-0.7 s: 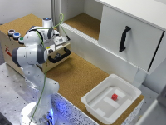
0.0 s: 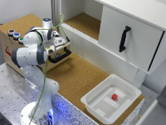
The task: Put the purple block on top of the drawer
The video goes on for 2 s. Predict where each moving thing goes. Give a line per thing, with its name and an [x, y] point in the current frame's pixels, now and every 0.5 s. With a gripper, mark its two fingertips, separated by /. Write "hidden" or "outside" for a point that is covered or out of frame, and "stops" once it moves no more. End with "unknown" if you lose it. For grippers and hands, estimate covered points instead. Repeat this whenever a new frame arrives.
purple block: [50, 52] [50, 52] [50, 51] [49, 47] [47, 37]
gripper: [55, 48]/[47, 51] [54, 48]/[47, 50] [52, 49]/[49, 50] [52, 45]/[49, 46] [49, 32]/[45, 34]

